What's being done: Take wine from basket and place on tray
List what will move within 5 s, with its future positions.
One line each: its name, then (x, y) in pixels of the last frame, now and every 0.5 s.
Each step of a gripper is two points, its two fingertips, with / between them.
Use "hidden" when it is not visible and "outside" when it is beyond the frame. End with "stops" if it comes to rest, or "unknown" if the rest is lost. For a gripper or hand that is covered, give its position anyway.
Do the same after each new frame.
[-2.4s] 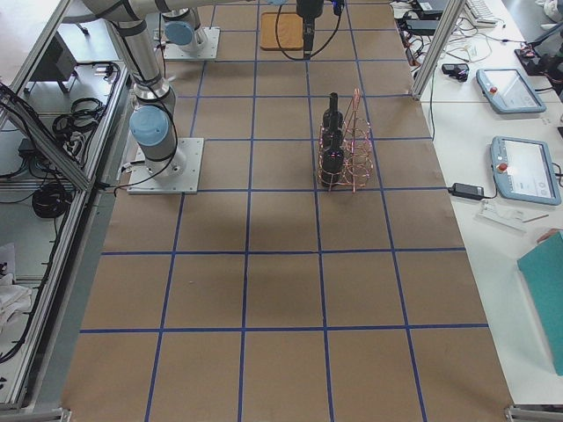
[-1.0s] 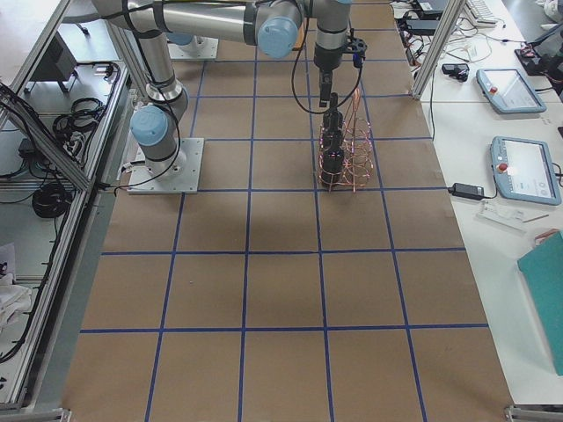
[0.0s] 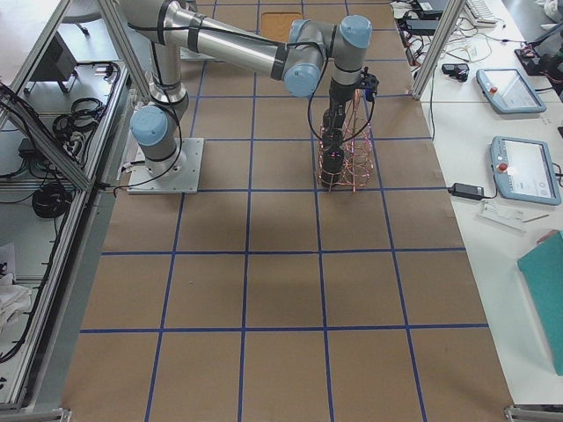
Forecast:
dark wine bottle: (333, 142) (333, 142) (334, 137) (313, 110) (287, 80) (286, 72) (284, 63) stops
robot's right gripper: (335, 116)/(335, 132) (333, 120)/(333, 132) (334, 122)/(335, 128) (320, 80)/(320, 87) (288, 47)/(286, 53) (289, 37)/(287, 42) (285, 38)/(283, 42) (283, 41)/(280, 46) (284, 39)/(279, 46) (304, 29)/(299, 44) (312, 47)/(313, 65)

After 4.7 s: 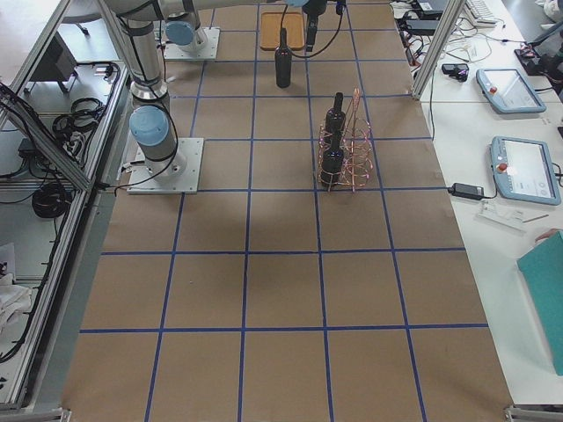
dark wine bottle: (283, 62) (283, 62) (283, 62) (283, 62) (283, 62) (283, 62) (283, 62) (283, 62) (283, 62) (285, 58) (294, 35)
robot's left gripper: outside outside outside outside (284, 3)/(281, 14) (286, 22)/(282, 34) (285, 32)/(281, 43) (285, 37)/(282, 46) (284, 41)/(282, 47) (285, 38)/(283, 43) (295, 10)/(294, 14)
robot's right gripper: (311, 35)/(309, 52) (304, 45)/(305, 63) (295, 46)/(296, 63) stops

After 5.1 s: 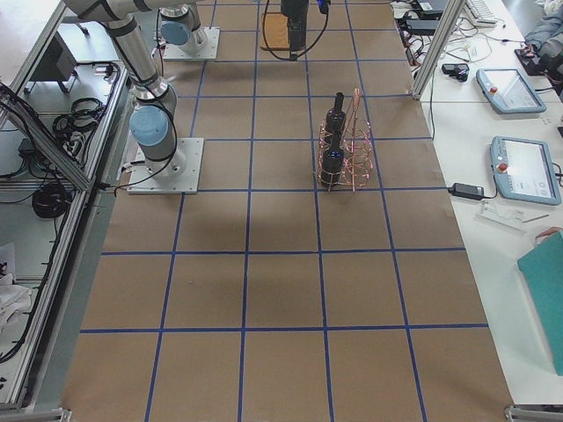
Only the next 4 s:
dark wine bottle: (296, 28) (295, 12) (288, 12) (286, 13) stops
robot's left gripper: (298, 0)/(297, 5) outside outside outside outside outside outside outside outside

